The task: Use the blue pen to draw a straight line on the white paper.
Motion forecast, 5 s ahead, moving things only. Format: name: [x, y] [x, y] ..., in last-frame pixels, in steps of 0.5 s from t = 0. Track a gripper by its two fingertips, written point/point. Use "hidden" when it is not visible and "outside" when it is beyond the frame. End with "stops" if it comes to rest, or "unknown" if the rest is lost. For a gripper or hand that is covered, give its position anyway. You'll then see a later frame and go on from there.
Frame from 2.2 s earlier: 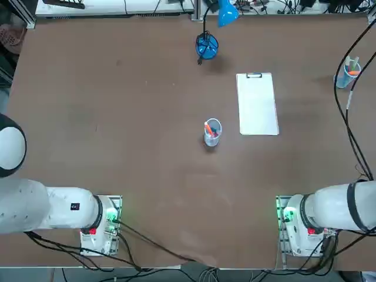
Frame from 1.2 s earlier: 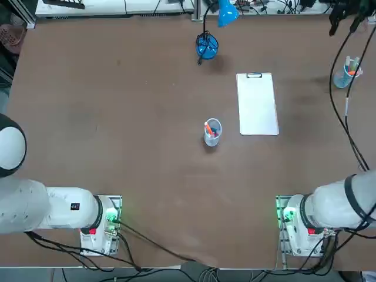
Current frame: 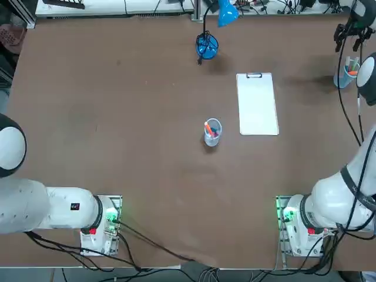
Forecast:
blue pen: [345, 71] [345, 71] [345, 71] [345, 71] [345, 71] [345, 71] [345, 71] [346, 71] [346, 70] [348, 65] [357, 47]
right gripper: [337, 52]/[355, 51] [337, 55]/[354, 55] [339, 60]/[354, 59] [340, 63]/[354, 63] [341, 65]/[354, 65] [342, 65]/[354, 65] [343, 65]/[354, 65] [345, 64]/[355, 65] [346, 64]/[354, 64] [349, 58]/[356, 58] [358, 37]/[365, 38]

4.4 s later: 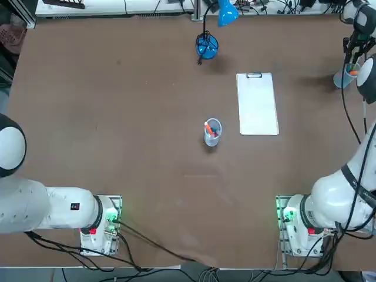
blue pen: [346, 69] [355, 51] [363, 33] [333, 28] [299, 48] [279, 70] [275, 78] [270, 86] [266, 89] [262, 90] [257, 91]
right gripper: [347, 63]/[354, 63] [355, 42]/[362, 43] [364, 21]/[371, 22] [334, 17]/[341, 18] [298, 39]/[305, 40] [278, 66]/[284, 66] [273, 74]/[279, 74] [269, 81]/[274, 82] [264, 84]/[270, 85] [260, 86]/[265, 87] [255, 87]/[260, 88]

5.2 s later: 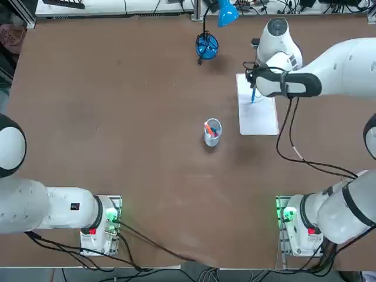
blue pen: [254, 92] [249, 93] [250, 88] [263, 69] [287, 56] [318, 53] [334, 55] [350, 57] [361, 59] [359, 64] [357, 68]
right gripper: [252, 88]/[257, 88] [247, 89]/[253, 89] [247, 83]/[254, 84] [259, 65]/[266, 65] [284, 51]/[291, 51] [316, 46]/[324, 46] [334, 46]/[341, 47] [352, 46]/[358, 47] [365, 47]/[370, 49] [363, 53]/[367, 55] [360, 59]/[365, 60]

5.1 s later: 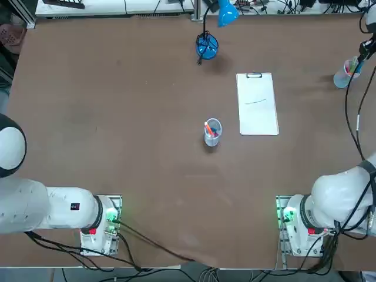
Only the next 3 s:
right gripper: [360, 60]/[364, 62] [358, 61]/[363, 63] [357, 54]/[366, 55] [358, 38]/[372, 37] [358, 31]/[375, 28] outside outside

